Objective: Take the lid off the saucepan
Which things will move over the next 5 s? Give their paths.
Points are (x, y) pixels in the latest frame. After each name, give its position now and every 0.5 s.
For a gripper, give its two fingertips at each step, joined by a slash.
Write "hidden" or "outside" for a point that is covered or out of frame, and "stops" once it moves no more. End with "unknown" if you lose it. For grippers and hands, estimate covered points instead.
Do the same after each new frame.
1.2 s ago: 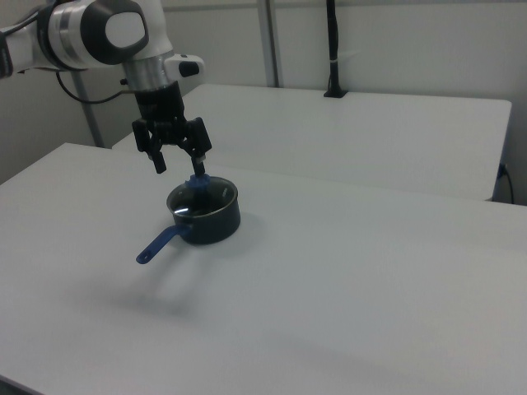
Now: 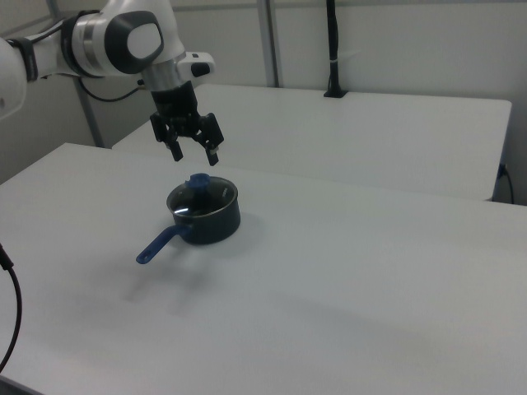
glass lid with blue knob: (202, 195) (202, 195) (202, 195) (203, 194) (206, 191) (209, 189) (237, 207) (240, 247) (237, 263) (237, 270) (236, 277)
robot gripper: (178, 159)/(214, 164) (181, 165)/(215, 171) (185, 171)/(216, 178) (189, 175)/(217, 182) (193, 175)/(217, 181) (197, 175)/(217, 179) (224, 194)/(246, 198) (227, 233)/(251, 239) (215, 230)/(244, 236) (203, 213)/(237, 219) (191, 196)/(230, 202)

